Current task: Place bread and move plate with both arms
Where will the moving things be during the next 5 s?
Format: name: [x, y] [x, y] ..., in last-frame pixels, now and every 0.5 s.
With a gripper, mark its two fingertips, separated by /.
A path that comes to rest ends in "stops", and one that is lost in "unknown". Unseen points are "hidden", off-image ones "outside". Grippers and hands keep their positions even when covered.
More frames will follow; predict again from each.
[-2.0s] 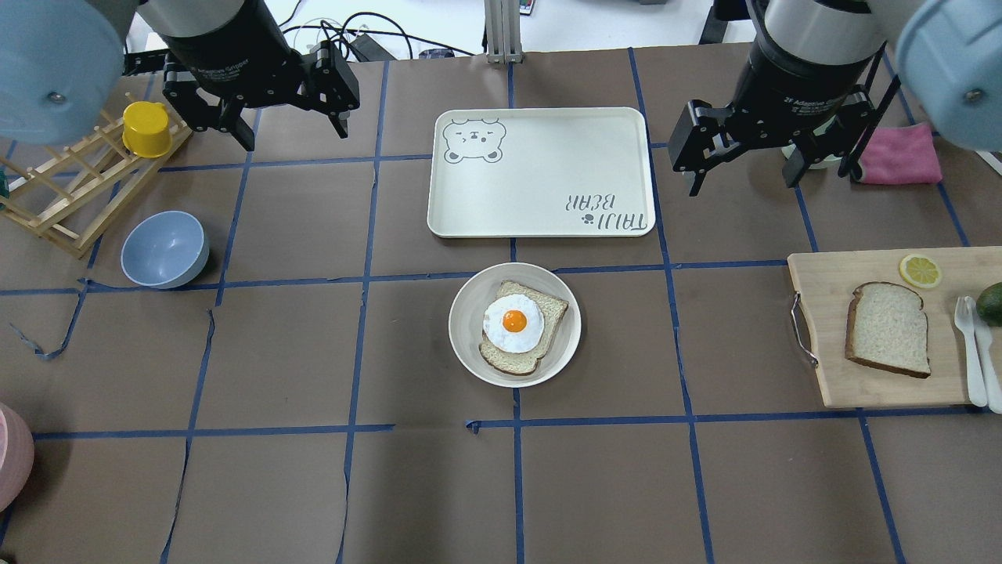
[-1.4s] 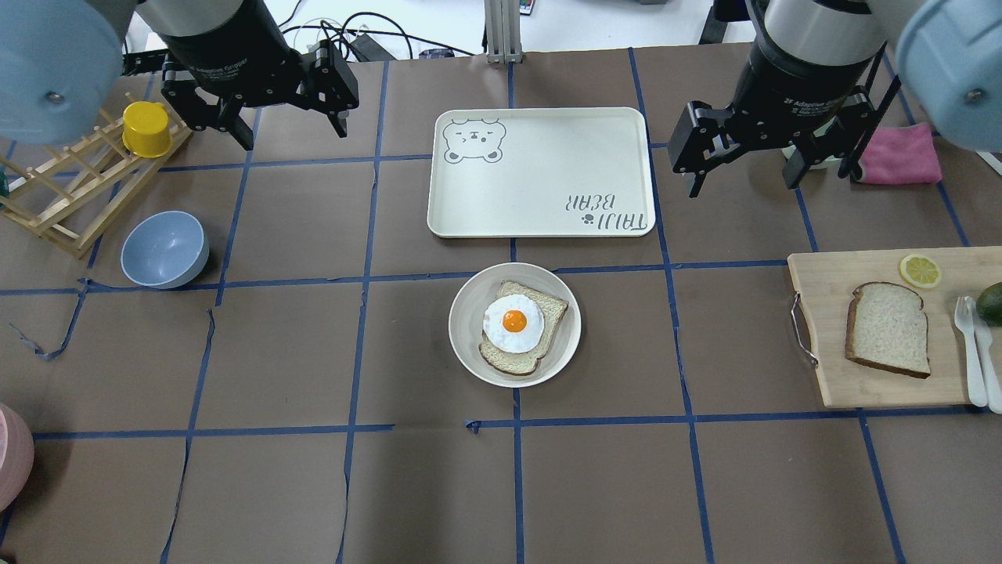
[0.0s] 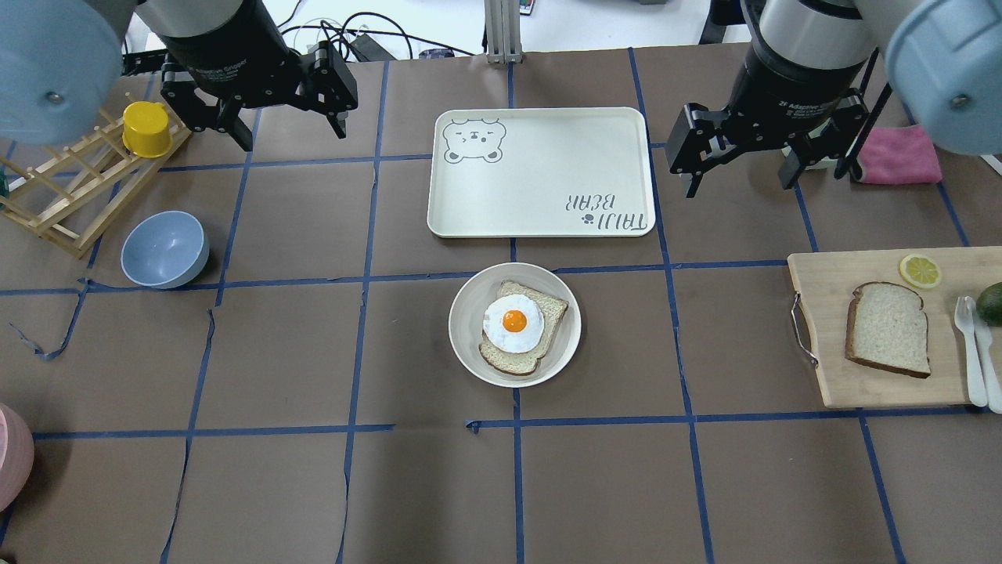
plain bread slice: [889, 329] [889, 329] [889, 329] [889, 329] [889, 329] [889, 329] [889, 329] [888, 326] [886, 322] [885, 318] [843, 287]
robot's right gripper: [690, 187]/[779, 180] [691, 169]/[779, 163] [745, 177]/[835, 167] [809, 225]/[892, 227] [824, 276]/[880, 282] [835, 287]/[876, 294] [842, 293]/[876, 299] [843, 296]/[873, 301] [855, 302]/[856, 302] [859, 287]/[859, 287] [842, 255]/[842, 255]

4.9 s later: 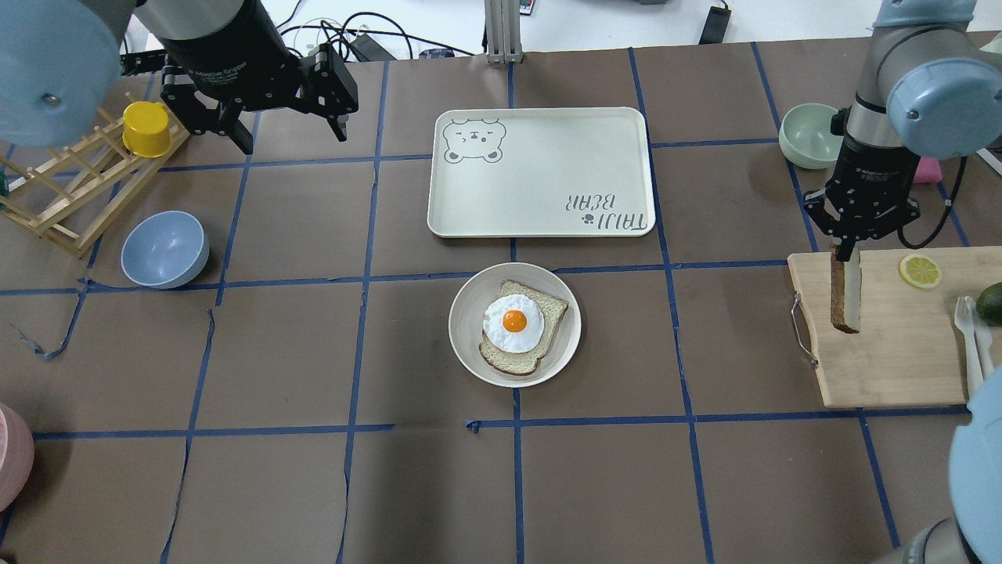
plain bread slice: [845, 290] [823, 270] [720, 265] [607, 297] [529, 329] [524, 327] [520, 318] [514, 307] stops
robot's right gripper: [844, 258]/[844, 258] [815, 235]/[815, 235] [705, 232]/[705, 232] [569, 268]/[569, 269] [524, 296]/[524, 296] [518, 296]/[519, 296] [510, 276]/[510, 276] [495, 253]/[521, 269] [527, 227]/[588, 242] [593, 201]/[664, 202] [605, 201]/[677, 198]

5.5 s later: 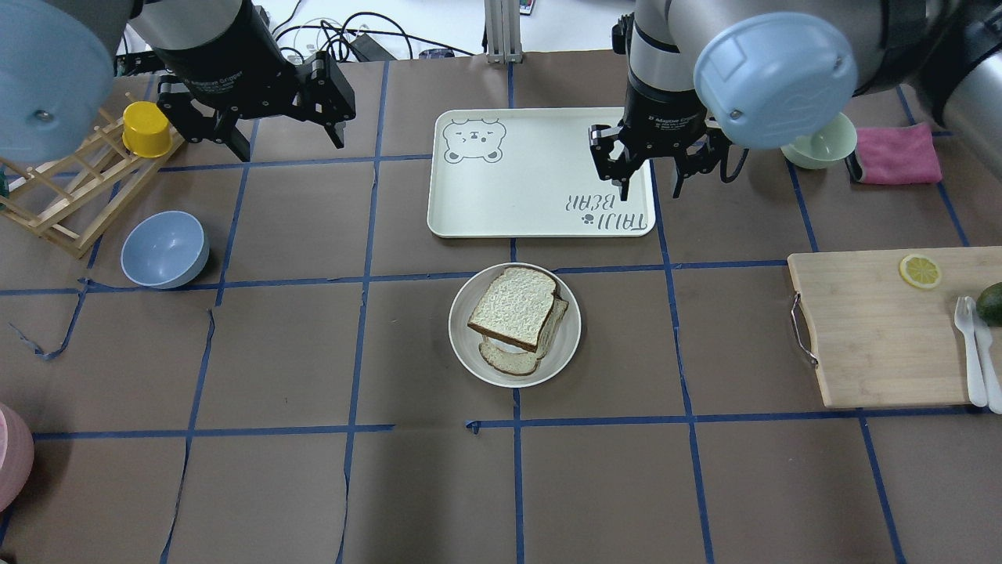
robot's left gripper: [251, 152]/[336, 140] [252, 153]/[337, 140] [252, 154]/[337, 141] [252, 155]/[337, 142] [256, 158]/[340, 145] [310, 215]/[381, 202] [370, 288]/[428, 275] [404, 329]/[460, 318] [412, 332]/[462, 323] [423, 334]/[456, 327] [440, 331]/[444, 330]
robot's right gripper: [634, 191]/[686, 188] [642, 185]/[728, 177] [658, 190]/[741, 174] [681, 174]/[765, 162] [670, 172]/[754, 163] [656, 175]/[740, 167] [637, 185]/[719, 176] stops

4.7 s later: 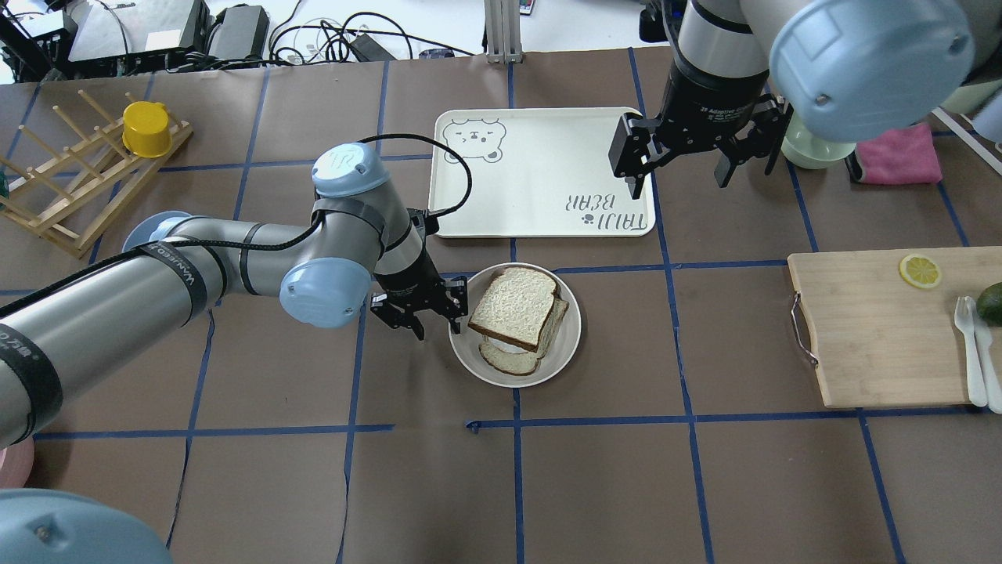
plain bread slice: [514, 307] [506, 302] [507, 271] [514, 222] [521, 175] [523, 163] [524, 151] stops
round white plate: [515, 324] [507, 320] [508, 289] [515, 239] [521, 191] [523, 179] [524, 167] stops
egg-topped bread slice: [521, 327] [514, 323] [514, 292] [520, 243] [526, 195] [527, 183] [529, 171] stops
fried egg: [514, 323] [506, 318] [507, 287] [514, 238] [521, 191] [523, 179] [524, 167] stops
robot's left gripper: [428, 333]/[453, 328] [441, 329]/[444, 329] [449, 307]/[452, 306] [457, 243]/[459, 242] [463, 193]/[465, 192] [470, 174]/[472, 173] [459, 182]/[478, 174] [428, 172]/[477, 153] [370, 193]/[434, 180] [320, 216]/[395, 205] [284, 201]/[366, 194]
robot's right gripper: [637, 192]/[716, 182] [636, 193]/[715, 183] [635, 194]/[713, 185] [633, 195]/[711, 185] [633, 198]/[711, 189] [636, 193]/[715, 184] [656, 195]/[735, 182] [657, 191]/[738, 178] [657, 183]/[738, 171] [662, 179]/[744, 166] [666, 177]/[749, 163]

